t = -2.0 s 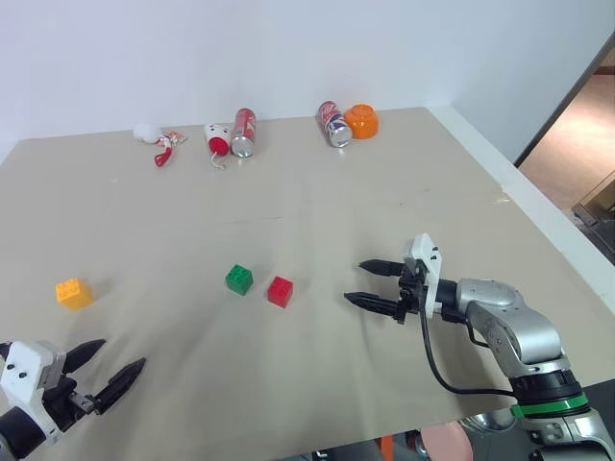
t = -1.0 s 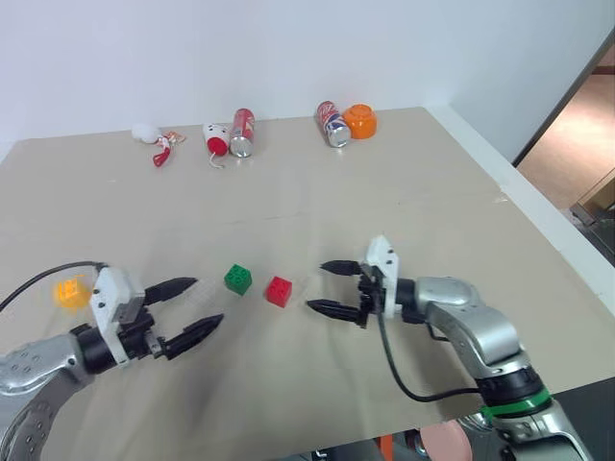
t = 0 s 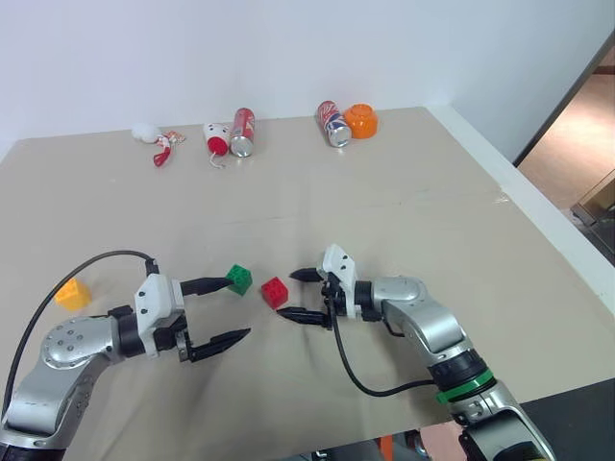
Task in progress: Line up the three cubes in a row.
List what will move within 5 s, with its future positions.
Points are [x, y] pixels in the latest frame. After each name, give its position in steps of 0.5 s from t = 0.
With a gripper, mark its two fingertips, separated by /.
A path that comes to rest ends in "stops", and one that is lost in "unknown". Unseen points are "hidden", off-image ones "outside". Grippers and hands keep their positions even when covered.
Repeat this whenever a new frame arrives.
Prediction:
red cube: [275, 293] [273, 293] [269, 290] [265, 289] [264, 289] [263, 288] [261, 289] [275, 275] [350, 297] [328, 292] [323, 306]
green cube: [238, 279] [237, 279] [234, 278] [230, 279] [229, 279] [229, 279] [229, 279] [231, 279] [227, 280] stops
yellow cube: [72, 295] [72, 295] [69, 295] [63, 299] [63, 299] [62, 300] [62, 300] [64, 298] [60, 302] stops
left gripper: [234, 281]/[251, 328] [233, 279]/[250, 327] [228, 278]/[245, 324] [222, 277]/[241, 321] [221, 277]/[240, 320] [220, 277]/[239, 320] [217, 279]/[237, 322] [219, 288]/[235, 333] [245, 285]/[255, 335] [229, 287]/[235, 338] [208, 289]/[217, 344]
right gripper: [288, 276]/[276, 310] [286, 276]/[273, 312] [282, 274]/[272, 313] [292, 248]/[281, 282] [283, 258]/[273, 295] [271, 268]/[261, 305] [266, 279]/[257, 304] [279, 268]/[271, 285] [352, 288]/[348, 309] [330, 282]/[327, 303] [325, 295]/[324, 319]

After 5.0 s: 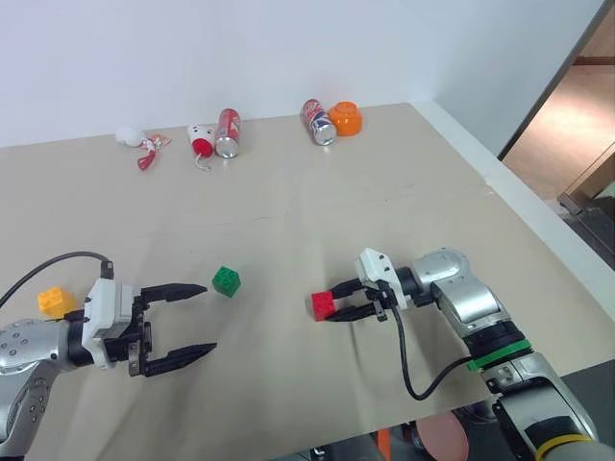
green cube: [226, 281] [224, 281] [227, 280] [228, 281] [229, 281] [229, 281] [236, 286] [247, 295] [258, 303] [268, 308] [272, 310]
left gripper: [208, 289]/[217, 344] [208, 284]/[219, 338] [204, 281]/[217, 330] [208, 284]/[226, 324] [217, 279]/[241, 309] [221, 271]/[248, 295] [230, 274]/[254, 296] [246, 282]/[261, 307] [261, 290]/[268, 317] [270, 296]/[279, 322] [272, 298]/[282, 324]
right gripper: [325, 295]/[324, 319] [316, 287]/[322, 324] [330, 278]/[340, 320] [340, 237]/[345, 280] [325, 197]/[320, 239] [318, 211]/[314, 254] [322, 231]/[321, 277] [330, 260]/[335, 309] [337, 289]/[350, 341] [337, 280]/[344, 332] [334, 278]/[340, 328]

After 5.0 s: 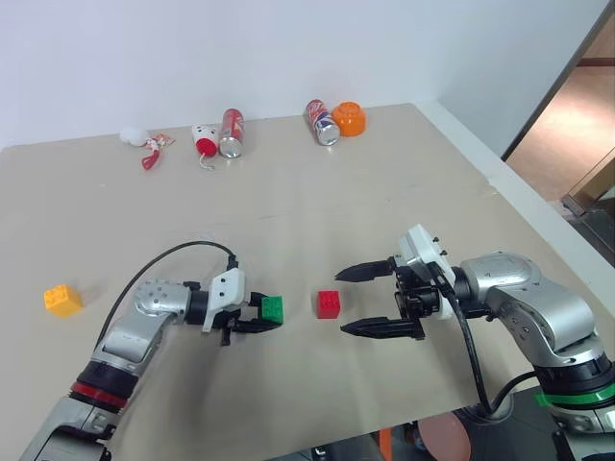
yellow cube: [62, 301] [62, 301] [62, 301] [62, 301] [62, 301] [63, 294] [61, 293] [65, 288] [120, 282] [200, 278] [236, 290]
left gripper: [272, 298]/[282, 324] [241, 283]/[258, 306] [202, 264]/[228, 284] [150, 255]/[186, 263] [113, 274]/[162, 274] [63, 289]/[122, 280] [45, 295]/[107, 287] [49, 287]/[99, 279] [110, 283]/[136, 283] [195, 275]/[213, 288] [232, 283]/[246, 306]
right gripper: [334, 278]/[340, 328] [326, 261]/[328, 311] [316, 243]/[315, 293] [297, 221]/[292, 268] [275, 215]/[270, 264] [272, 214]/[268, 264] [271, 212]/[267, 263] [270, 211]/[266, 261] [284, 220]/[282, 271] [308, 237]/[308, 289] [324, 252]/[324, 306]

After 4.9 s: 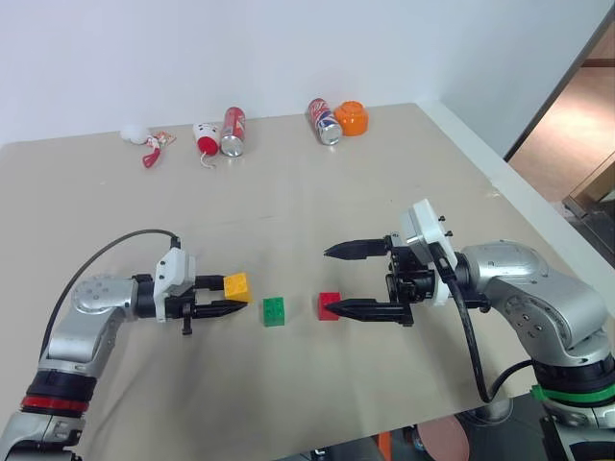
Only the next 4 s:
yellow cube: [237, 288] [230, 300] [221, 316] [219, 318] [216, 320] [213, 322] [206, 325] [210, 324] [211, 322]
left gripper: [234, 281]/[248, 303] [227, 290]/[239, 316] [218, 306]/[228, 332] [220, 300]/[227, 333] [221, 294]/[225, 335] [211, 296]/[212, 341] [162, 300]/[167, 341] [129, 256]/[162, 268] [88, 270]/[129, 259]
right gripper: [324, 253]/[324, 306] [326, 251]/[324, 304] [328, 253]/[325, 305] [328, 250]/[325, 303] [328, 247]/[325, 300] [327, 240]/[325, 293] [328, 228]/[325, 277] [346, 206]/[328, 243] [395, 210]/[359, 221]

